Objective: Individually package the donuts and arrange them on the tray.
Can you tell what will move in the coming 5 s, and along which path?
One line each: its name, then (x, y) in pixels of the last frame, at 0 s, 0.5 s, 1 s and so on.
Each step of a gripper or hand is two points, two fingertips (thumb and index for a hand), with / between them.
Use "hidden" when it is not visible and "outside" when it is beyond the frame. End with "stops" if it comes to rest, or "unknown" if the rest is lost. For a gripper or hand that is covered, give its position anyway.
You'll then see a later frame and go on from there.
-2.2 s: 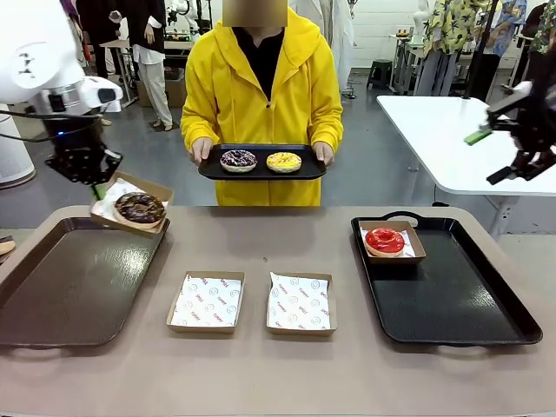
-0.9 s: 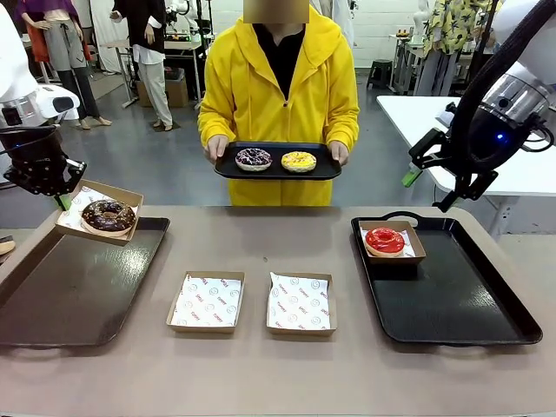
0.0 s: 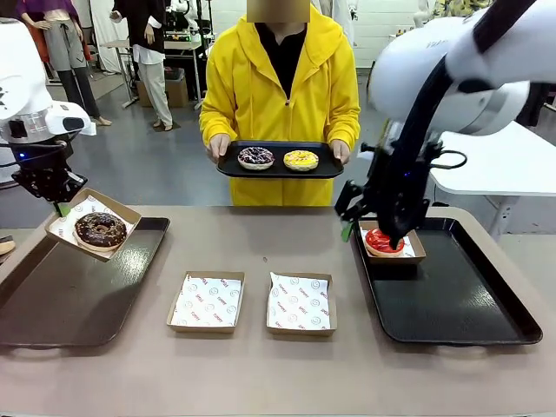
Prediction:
chocolate donut with gold sprinkles: (100, 231) (105, 230) (105, 230) (109, 233) (115, 235) (120, 238) (124, 239) (126, 239) (128, 238) (133, 236) (136, 236)
paper-lined cardboard box: (93, 224) (98, 224) (98, 224) (102, 227) (107, 231) (113, 234) (117, 235) (119, 235) (121, 234) (126, 231) (130, 233)
robot's left gripper: (63, 215)/(62, 215) (69, 215)/(69, 214) (69, 214)/(69, 214) (70, 214)/(69, 214) (76, 222)/(76, 222) (82, 230)/(81, 230) (88, 228)/(88, 228) (90, 229)/(90, 229) (92, 228)/(92, 228) (100, 225)/(99, 225) (103, 226)/(103, 226)
robot's right gripper: (394, 245)/(349, 237) (375, 270)/(330, 268) (371, 270)/(327, 267) (371, 272)/(326, 270) (355, 289)/(311, 285) (355, 302)/(311, 298) (358, 306)/(313, 302) (355, 310)/(312, 306) stops

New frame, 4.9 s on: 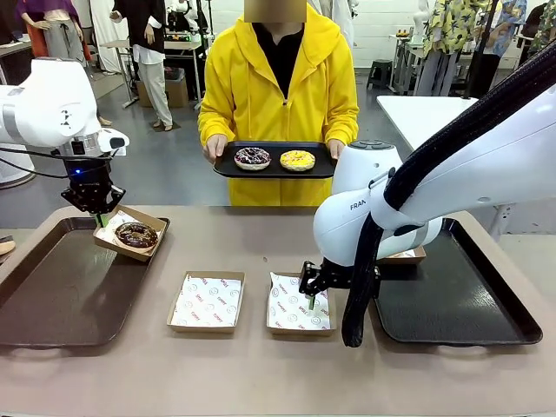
paper-lined cardboard box: (301, 304) (301, 304) (301, 304) (302, 305) (304, 302) (306, 289) (312, 254) (320, 205) (312, 206) (307, 208) (307, 205)
hand on the left: (218, 155)/(213, 162) (218, 155)/(213, 162) (219, 155)/(214, 162) (219, 155)/(214, 162) (219, 154)/(214, 161) (218, 153)/(213, 160) (217, 150)/(212, 161) (215, 144)/(209, 162) (250, 156)/(261, 163) (279, 169)/(303, 167) (273, 160)/(299, 157)
robot's left gripper: (103, 226)/(103, 226) (102, 227)/(102, 227) (118, 226)/(84, 225) (120, 225)/(83, 224) (120, 225)/(83, 224) (122, 223)/(84, 223) (92, 200)/(61, 215) (2, 183)/outside outside stops
robot's right gripper: (355, 311)/(313, 307) (354, 311)/(312, 306) (347, 309)/(316, 307) (338, 311)/(325, 310) (332, 310)/(331, 310) (333, 305)/(333, 305) (352, 241)/(351, 241) (350, 204)/(349, 204) (338, 200)/(337, 200) (334, 206)/(333, 206) (334, 203)/(334, 203)

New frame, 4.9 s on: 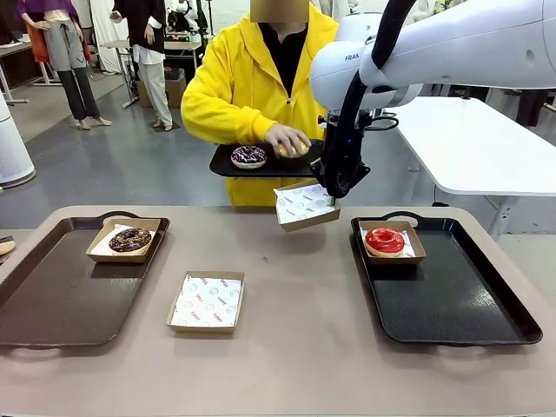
paper-lined cardboard box: (307, 205) (307, 205) (307, 206) (307, 206) (310, 206) (374, 214) (444, 238) (464, 248) stops
yellow frosted donut: (292, 148) (281, 173) (298, 196) (305, 206) (308, 207) (368, 216) (435, 242) (456, 254) stops
chocolate donut with white drizzle: (248, 157) (248, 156) (250, 159) (248, 159) (237, 161) (226, 164) (223, 162) (235, 159) (247, 159) (250, 156) (251, 155)
small black serving tray: (273, 158) (273, 157) (275, 159) (272, 160) (261, 163) (251, 165) (248, 164) (259, 162) (272, 161) (275, 159) (276, 157)
hand on the left: (277, 155)/(302, 151) (259, 180)/(285, 182) (275, 205)/(302, 205) (243, 173)/(253, 177) (207, 154)/(201, 161) (194, 161)/(187, 167) (190, 159)/(184, 164) (203, 157)/(196, 162) (215, 156)/(209, 161) (218, 153)/(212, 159) (220, 151)/(214, 158)
hand on the right: outside outside outside outside (314, 159)/(320, 166) (311, 161)/(317, 168) (309, 160)/(314, 167) (321, 159)/(327, 166) (332, 158)/(338, 164) (334, 156)/(340, 163) (335, 154)/(341, 162)
robot's left gripper: outside outside outside outside outside (25, 170)/(15, 211) (111, 166)/(83, 198) (162, 204)/(123, 222) (182, 238)/(140, 247) (194, 266)/(152, 269) (194, 266)/(152, 269)
robot's right gripper: (334, 204)/(333, 203) (334, 203)/(334, 203) (334, 203)/(334, 203) (334, 203)/(334, 203) (335, 204)/(334, 203) (395, 198)/(394, 198) (475, 243)/(475, 242) (496, 249)/(495, 249) stops

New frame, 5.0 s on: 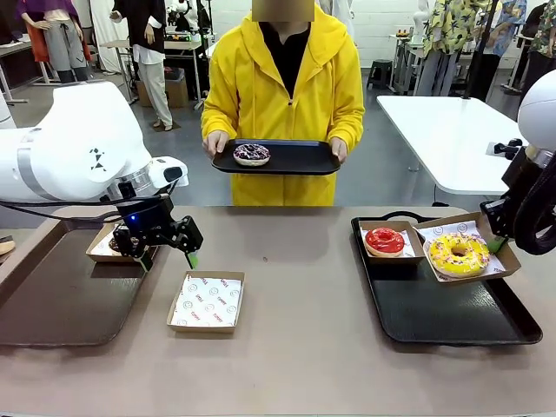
paper-lined cardboard box: (467, 249) (462, 251) (457, 268) (451, 275) (451, 281) (449, 286) (450, 289) (450, 293) stops
yellow frosted donut: (459, 255) (455, 257) (450, 275) (445, 283) (445, 288) (444, 293) (444, 296) (445, 299) stops
robot's left gripper: (194, 266)/(152, 269) (195, 266)/(153, 269) (199, 280)/(158, 275) (197, 295)/(155, 290) (200, 301)/(158, 298) (202, 303)/(160, 301) (202, 304)/(160, 302) (184, 309)/(180, 309) (186, 302)/(183, 302) (185, 301)/(185, 301) (183, 297)/(182, 297)
robot's right gripper: (494, 249)/(493, 249) (491, 251)/(490, 251) (489, 268)/(488, 268) (481, 273)/(480, 273) (481, 282)/(480, 282) (480, 283)/(479, 283) (478, 289)/(477, 289) (500, 285)/(458, 283) (500, 285)/(458, 283) (501, 284)/(457, 283) (504, 269)/(459, 263)

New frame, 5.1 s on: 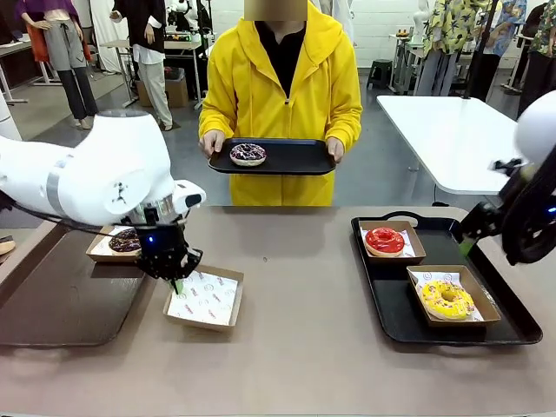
paper-lined cardboard box: (205, 298) (213, 225) (230, 203) (234, 200) (235, 197) (235, 199) (236, 202) (232, 200) (159, 216) (92, 237) (70, 246)
chocolate donut with white drizzle: (248, 155) (248, 154) (247, 154) (248, 149) (255, 134) (241, 193) (237, 197) (234, 197) (170, 213) (104, 237) (84, 246)
small black serving tray: (272, 156) (272, 156) (272, 156) (271, 156) (269, 156) (269, 156) (268, 156) (263, 159) (255, 161) (252, 161) (267, 160)
hand on the left: (217, 151)/(210, 157) (216, 144)/(207, 158) (225, 153)/(248, 148) (235, 157)/(260, 153) (239, 139)/(268, 134) (220, 195)/(245, 203) (232, 181)/(246, 179) (209, 159)/(207, 164) (199, 155)/(193, 160) (196, 154)/(189, 159) (209, 155)/(203, 162)
hand on the right: (331, 154)/(337, 161) (331, 155)/(337, 162) (331, 154)/(336, 162) (330, 154)/(335, 162) (328, 154)/(334, 162) (329, 153)/(334, 161) (328, 153)/(334, 161) (321, 157)/(327, 164) (315, 157)/(321, 164) (312, 157)/(318, 164) (324, 155)/(330, 161)
robot's left gripper: (180, 292)/(179, 292) (185, 225)/(185, 225) (208, 196)/(208, 196) (211, 193)/(210, 193) (213, 192)/(212, 192) (213, 192)/(212, 192) (213, 192)/(212, 192) (212, 192)/(212, 192) (145, 199)/(145, 199) (62, 229)/(61, 229) (35, 239)/(34, 239)
robot's right gripper: (508, 262)/(465, 252) outside/(547, 212) outside outside stops

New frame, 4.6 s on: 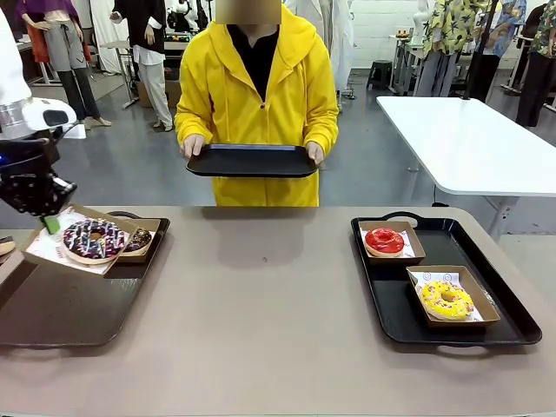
paper-lined cardboard box: (80, 242) (68, 248) (63, 255) (65, 263) (70, 277) (59, 288) (56, 294) (56, 302) stops
chocolate donut with white drizzle: (92, 242) (82, 247) (78, 254) (79, 263) (83, 276) (72, 288) (69, 293) (66, 299) stops
small black serving tray: (251, 161) (272, 160) (311, 153) (357, 141) (382, 131) (409, 130) (441, 135) (461, 139) (467, 150) (473, 155) (474, 155)
hand on the left: (195, 154)/(189, 159) (212, 156)/(207, 163) (257, 153)/(254, 162) (319, 147)/(316, 156) (372, 143)/(364, 149) (417, 144)/(409, 150) (456, 150)/(448, 156) (470, 157)/(464, 162) (479, 167)/(483, 176) (486, 170)/(494, 178) (487, 171)/(495, 178)
hand on the right: (311, 157)/(317, 163) (328, 155)/(333, 161) (352, 142)/(360, 148) (376, 125)/(389, 129) (382, 113)/(397, 116) (386, 112)/(399, 113) (403, 115)/(414, 118) (427, 124)/(434, 120) (432, 133)/(442, 132) (441, 139)/(449, 135) (444, 139)/(450, 136)
robot's left gripper: (52, 232)/(51, 232) (36, 239)/(35, 239) (37, 239)/(36, 239) (39, 252)/(38, 252) (44, 267)/(43, 267) (30, 281)/(30, 281) (43, 286)/(16, 285) (44, 285)/(9, 282) (48, 277)/(5, 274) (37, 215)/(7, 229) outside

